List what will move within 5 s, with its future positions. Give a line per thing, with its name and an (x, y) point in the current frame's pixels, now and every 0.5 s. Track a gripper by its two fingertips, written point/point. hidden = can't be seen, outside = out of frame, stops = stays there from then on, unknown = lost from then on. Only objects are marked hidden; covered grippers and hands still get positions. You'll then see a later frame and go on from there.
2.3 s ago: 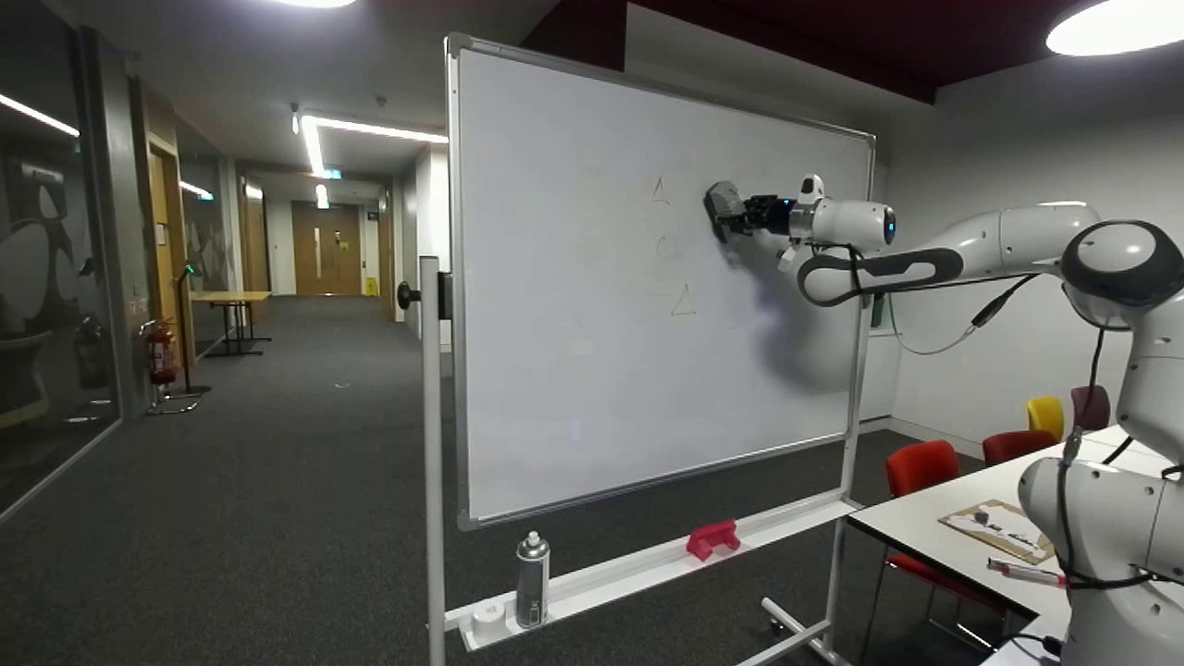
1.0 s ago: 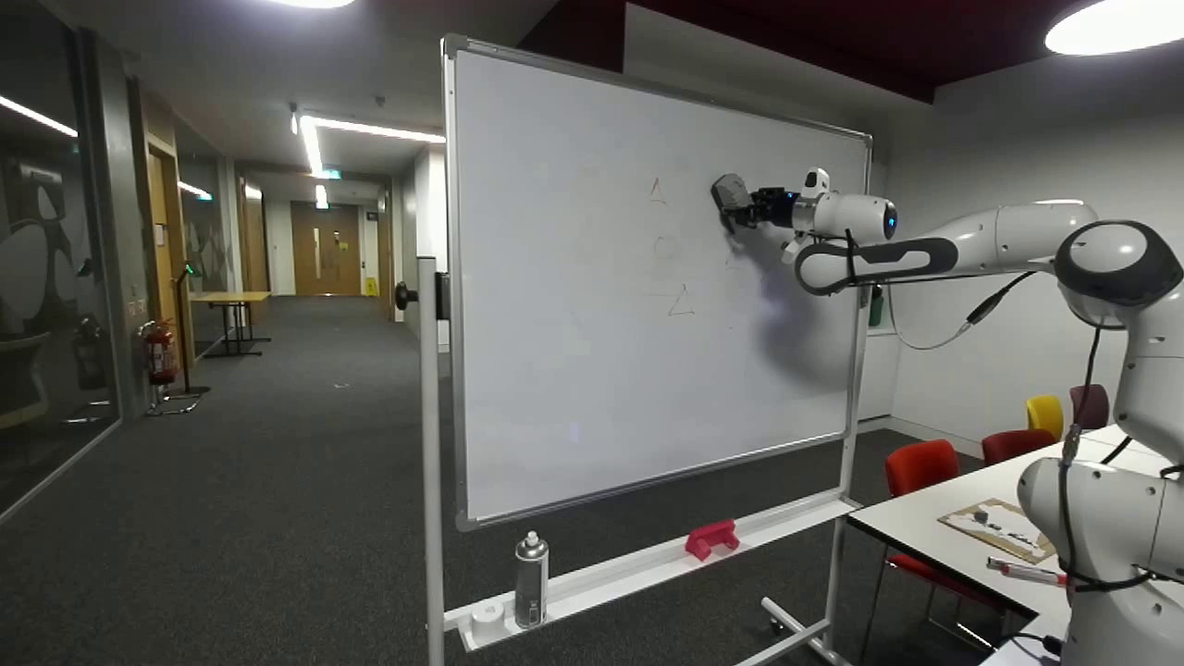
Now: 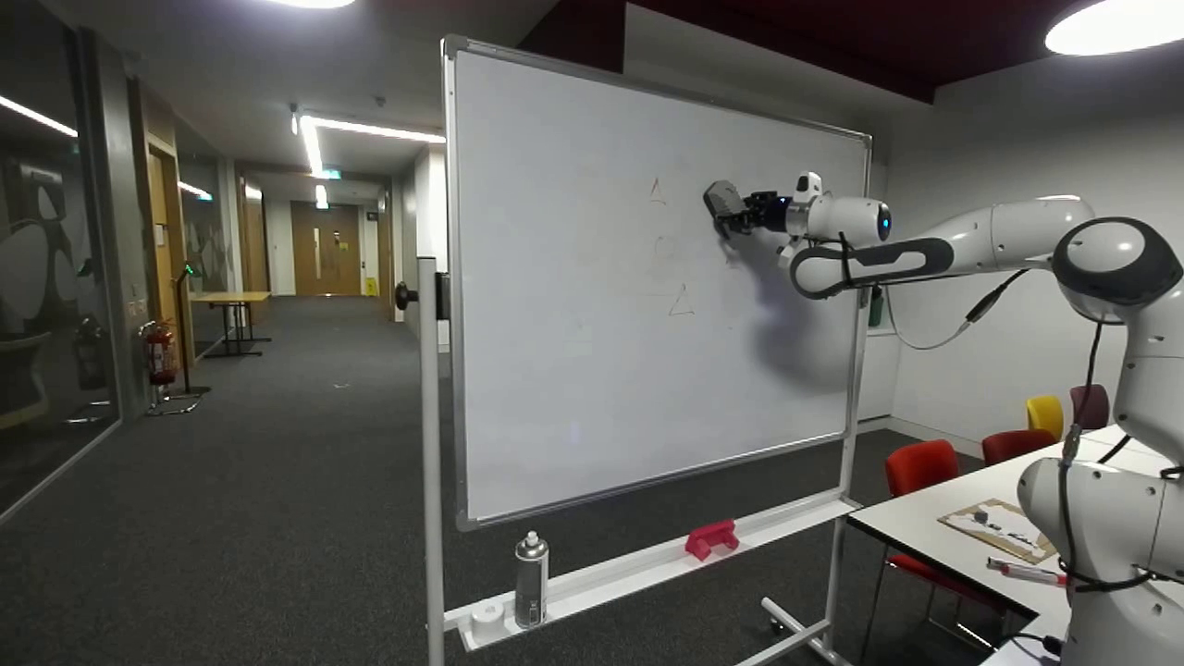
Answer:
grey whiteboard eraser: (723, 209) (723, 209) (718, 210) (698, 216) (677, 221) (677, 213) (678, 211) (678, 209) (681, 206) (695, 197) (710, 188)
gripper: (730, 203)/(718, 217) (730, 203)/(718, 216) (729, 203)/(717, 216) (702, 211)/(691, 227) (682, 215)/(673, 233) (683, 207)/(673, 225) (683, 207)/(673, 225) (683, 207)/(673, 225) (687, 197)/(676, 214) (727, 173)/(713, 186) (738, 171)/(724, 184)

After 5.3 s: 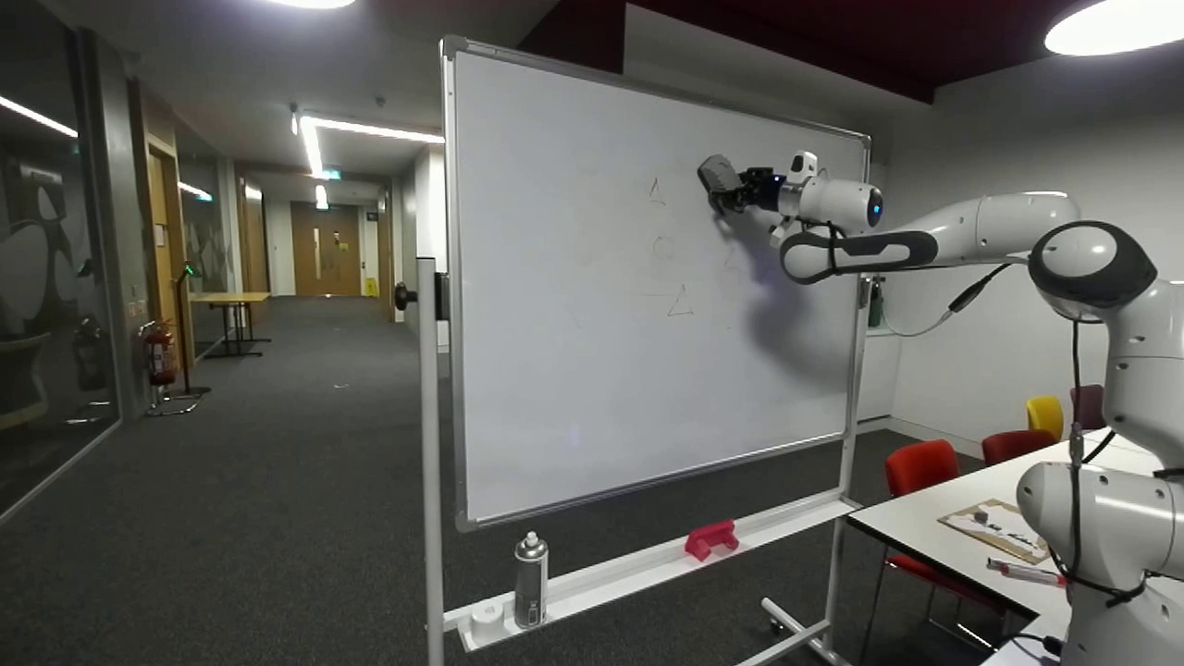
grey whiteboard eraser: (718, 183) (710, 190) (702, 197) (693, 202) (681, 205) (676, 203) (677, 194) (678, 184) (670, 188) (657, 205) (655, 198)
gripper: (725, 178)/(711, 193) (719, 182)/(706, 196) (713, 187)/(701, 202) (697, 202)/(686, 219) (690, 204)/(680, 222) (665, 200)/(655, 220) (670, 166)/(658, 185) (687, 176)/(675, 194) (676, 181)/(666, 202) (662, 197)/(653, 219) (659, 206)/(651, 227)

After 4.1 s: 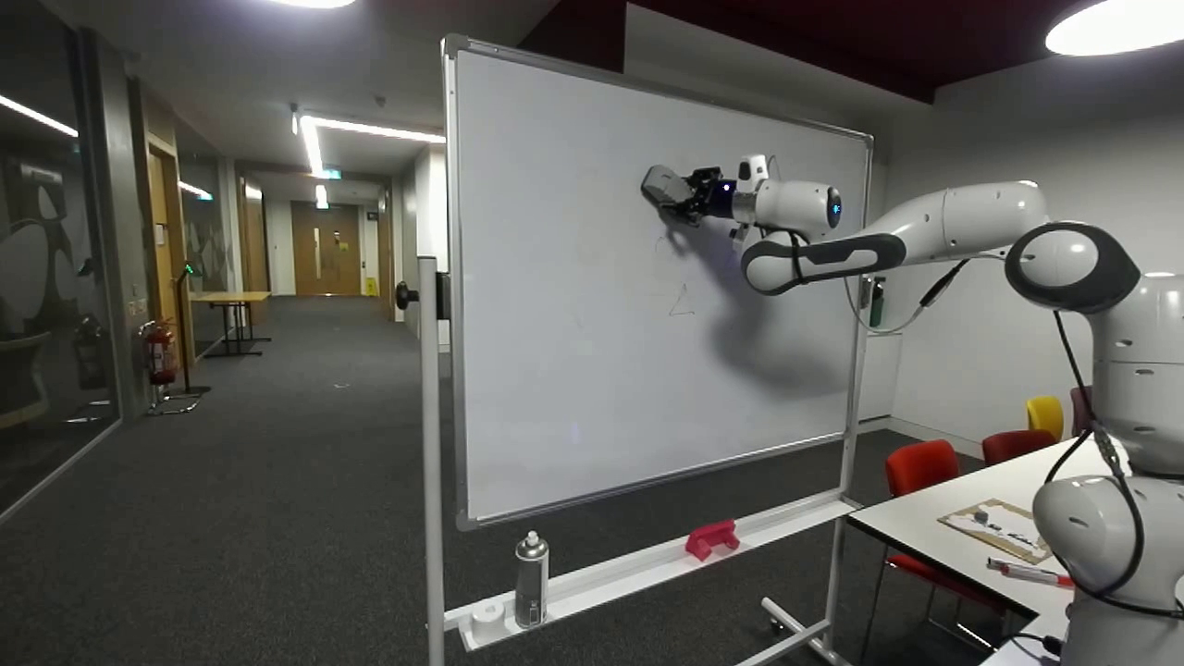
grey whiteboard eraser: (666, 191) (654, 210) (656, 193) (660, 174) (670, 170) (671, 180) (666, 194) (663, 212) (662, 228) (663, 237) (665, 261)
gripper: (672, 185)/(662, 206) (660, 202)/(651, 224) (659, 203)/(651, 224) (663, 173)/(653, 194) (678, 165)/(667, 186) (677, 174)/(667, 195) (672, 186)/(664, 209) (669, 205)/(662, 228) (667, 220)/(661, 243) (668, 224)/(663, 247) (671, 245)/(666, 267)

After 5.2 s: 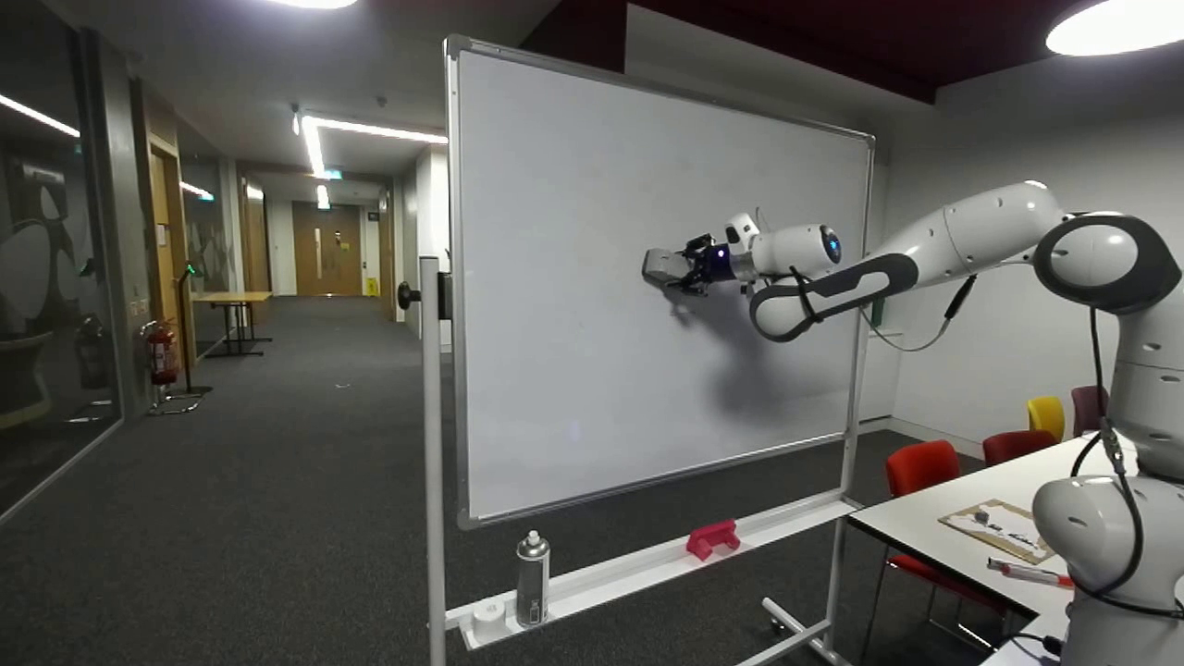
grey whiteboard eraser: (666, 270) (667, 296) (668, 293) (670, 268) (672, 251) (674, 247) (679, 237) (686, 226) (711, 224) (722, 240) (726, 246)
gripper: (670, 260)/(667, 282) (671, 293)/(669, 315) (672, 290)/(670, 312) (674, 262)/(667, 282) (679, 243)/(668, 260) (679, 245)/(668, 262) (679, 245)/(668, 262) (693, 223)/(680, 240) (721, 213)/(701, 224) (735, 241)/(713, 247) (734, 242)/(712, 248)

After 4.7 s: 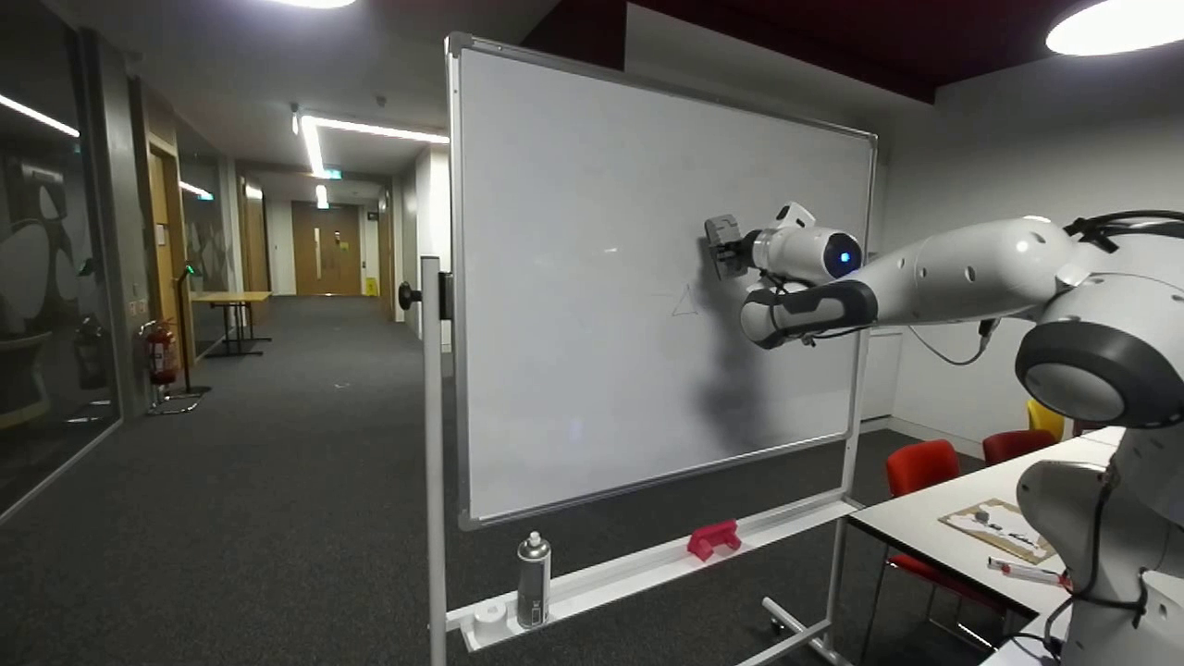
gripper: (734, 242)/(712, 248) (734, 243)/(713, 249) (743, 246)/(721, 251) (735, 235)/(714, 241) (741, 229)/(720, 234) (744, 233)/(722, 237) (744, 241)/(723, 245) (753, 253)/(732, 257) (753, 258)/(733, 263) (739, 246)/(719, 251) (731, 232)/(711, 236)

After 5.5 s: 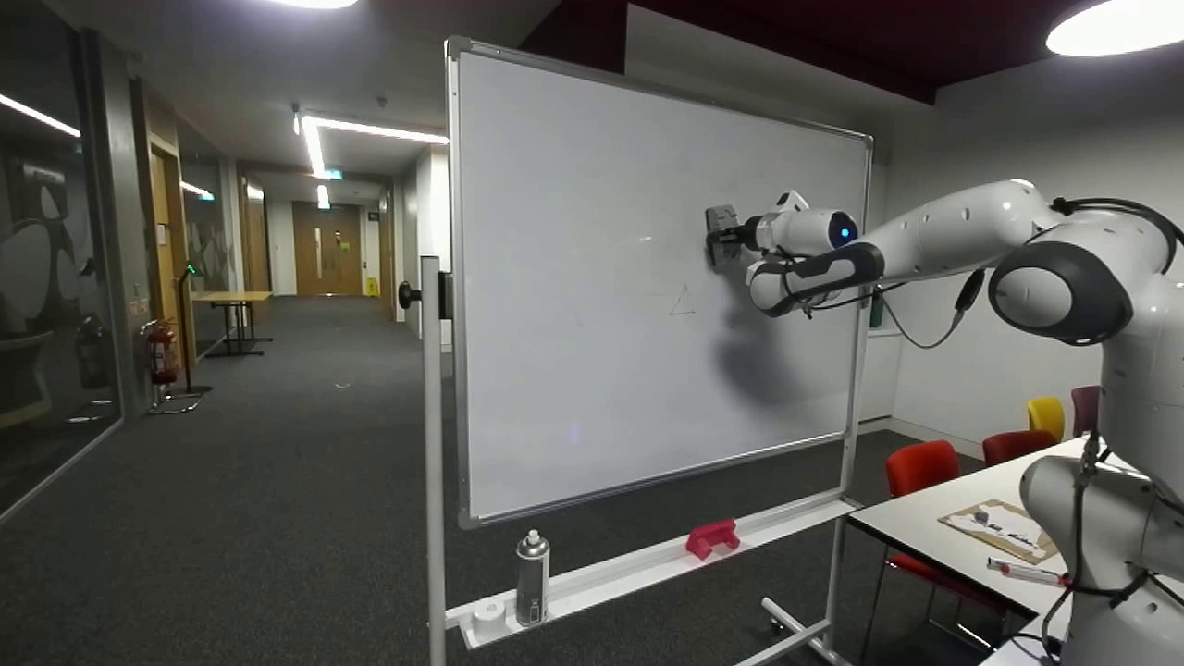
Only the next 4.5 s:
grey whiteboard eraser: (722, 235) (722, 235) (722, 237) (725, 263) (728, 277) (721, 271) (713, 263) stops
gripper: (729, 231)/(710, 236) (729, 232)/(710, 236) (729, 232)/(710, 235) (731, 251)/(711, 252) (738, 275)/(717, 276) (735, 274)/(715, 275) (720, 256)/(703, 265) stops

